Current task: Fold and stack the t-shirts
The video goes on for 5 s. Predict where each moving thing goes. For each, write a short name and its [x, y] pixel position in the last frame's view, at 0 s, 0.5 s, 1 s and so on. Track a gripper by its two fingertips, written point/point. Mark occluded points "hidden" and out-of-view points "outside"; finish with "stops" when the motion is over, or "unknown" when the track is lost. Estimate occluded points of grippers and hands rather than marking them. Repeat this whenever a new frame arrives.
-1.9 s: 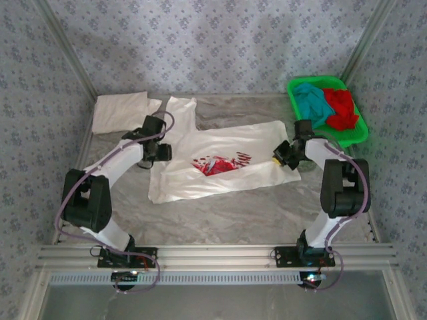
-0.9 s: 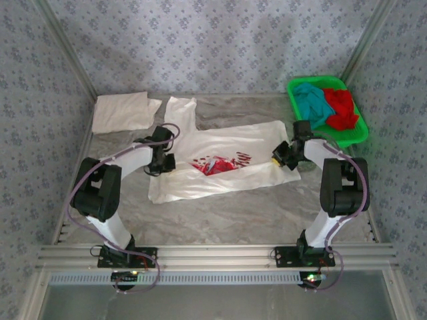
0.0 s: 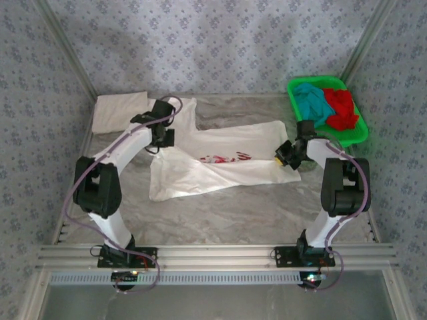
white t-shirt with red print: [216, 155] [216, 155] [216, 155] [216, 156] [218, 164] stops
robot's left gripper: [163, 142]/[163, 142] [150, 139]/[172, 140] [159, 176]/[170, 175] [163, 187]/[172, 186] [154, 181]/[165, 179] [157, 153]/[174, 151] [169, 154]/[172, 154] [188, 140]/[196, 142] [168, 136]/[183, 138] [156, 169]/[170, 168] [164, 177]/[165, 177]
robot's right gripper: [277, 159]/[277, 160] [275, 149]/[283, 157] [288, 174]/[289, 174] [287, 180]/[288, 181] [291, 186]/[292, 187] [276, 161]/[277, 161] [275, 160]/[275, 160] [274, 160]/[274, 160] [267, 157]/[268, 157] [266, 158]/[267, 159] [281, 170]/[287, 173]

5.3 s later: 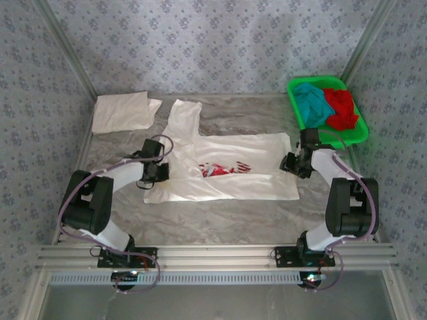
white t-shirt with red print: [218, 164] [212, 165] [207, 166] [207, 166] [207, 166] [207, 166] [207, 166] [207, 166] [207, 167] [207, 170] [208, 175]
robot's left gripper: [163, 176]/[163, 176] [156, 177]/[156, 177] [156, 146]/[163, 144] [173, 155]/[178, 154] [172, 128]/[191, 128] [165, 149]/[165, 149] [174, 150]/[175, 150] [179, 139]/[180, 138] [167, 160]/[168, 160] [164, 172]/[165, 172] [158, 152]/[166, 150]
robot's right gripper: [284, 168]/[293, 173] [278, 168]/[287, 172] [267, 147]/[267, 148] [258, 148]/[259, 148] [258, 148]/[259, 148] [258, 148]/[259, 148] [258, 147]/[259, 147] [259, 149]/[260, 149] [252, 152]/[252, 152] [258, 165]/[259, 165] [265, 166]/[266, 166]

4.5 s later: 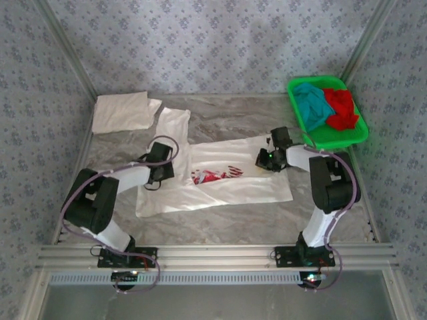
white t-shirt with red print: [207, 170] [208, 175] [209, 179] [209, 180] [209, 180] [209, 180] [209, 178] stops
robot's left gripper: [164, 172]/[165, 172] [158, 150]/[166, 148] [165, 111]/[176, 110] [162, 109]/[175, 109] [162, 117]/[175, 114] [171, 118]/[172, 117] [170, 111]/[170, 111] [166, 97]/[166, 97] [165, 102]/[165, 102] [164, 106]/[164, 106] [162, 107]/[162, 107]
robot's right gripper: [258, 165]/[259, 165] [265, 165]/[266, 166] [263, 123]/[268, 126] [262, 130]/[267, 133] [262, 129]/[267, 131] [265, 132]/[270, 134] [277, 142]/[283, 145] [275, 142]/[285, 146] [273, 143]/[284, 147] [274, 139]/[287, 142] [276, 144]/[281, 146]

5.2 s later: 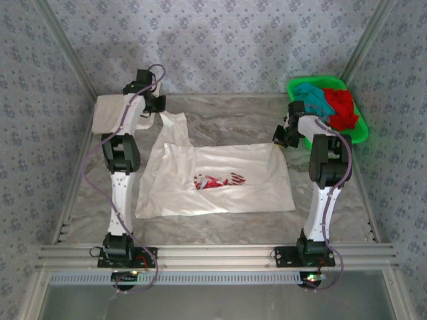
white t-shirt with red print: [209, 175] [211, 158] [211, 148] [215, 152] [216, 155] [216, 157] [216, 159] [215, 162] stops
robot's left gripper: [161, 109]/[161, 109] [162, 90]/[162, 90] [165, 73]/[165, 73] [165, 93]/[165, 93] [164, 115]/[164, 115] [150, 124]/[150, 124] [138, 135]/[138, 135] [129, 150]/[129, 150] [118, 159]/[137, 157] [141, 148]/[162, 151] [156, 156]/[169, 158]
robot's right gripper: [277, 144]/[277, 144] [275, 121]/[276, 122] [274, 114]/[274, 115] [277, 115]/[277, 115] [277, 122]/[278, 122] [282, 120]/[282, 120] [286, 132]/[286, 132] [288, 143]/[289, 143] [290, 150]/[295, 156] [282, 141]/[288, 146] [280, 141]/[286, 145]

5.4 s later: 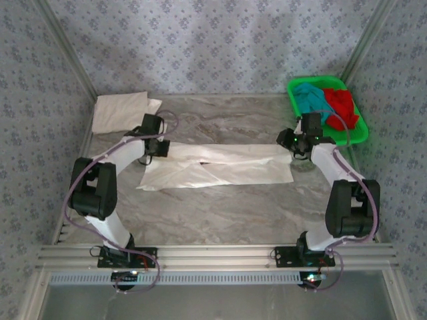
robot's left gripper: [161, 150]/[161, 150] [161, 134]/[161, 134] [152, 124]/[168, 126] [144, 141]/[160, 141] [153, 162]/[168, 162] [155, 155]/[167, 155] [152, 164]/[163, 164] [156, 168]/[158, 168] [151, 167]/[161, 167] [155, 166]/[157, 166] [152, 158]/[155, 158]
robot's right gripper: [280, 139]/[286, 142] [279, 145]/[289, 150] [282, 147]/[292, 153] [279, 146]/[289, 152] [279, 146]/[289, 152] [278, 146]/[288, 151] stops

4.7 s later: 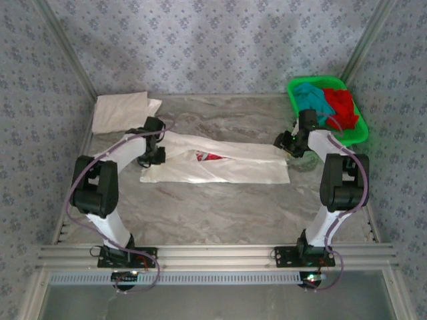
robot's left gripper: [154, 161]/[156, 161] [150, 159]/[160, 160] [156, 161]/[161, 161] [159, 155]/[159, 155] [159, 154]/[160, 154] [159, 147]/[159, 147] [162, 149]/[162, 149] [151, 149]/[164, 151] [149, 155]/[164, 155] [155, 148]/[159, 148] [154, 143]/[157, 143]

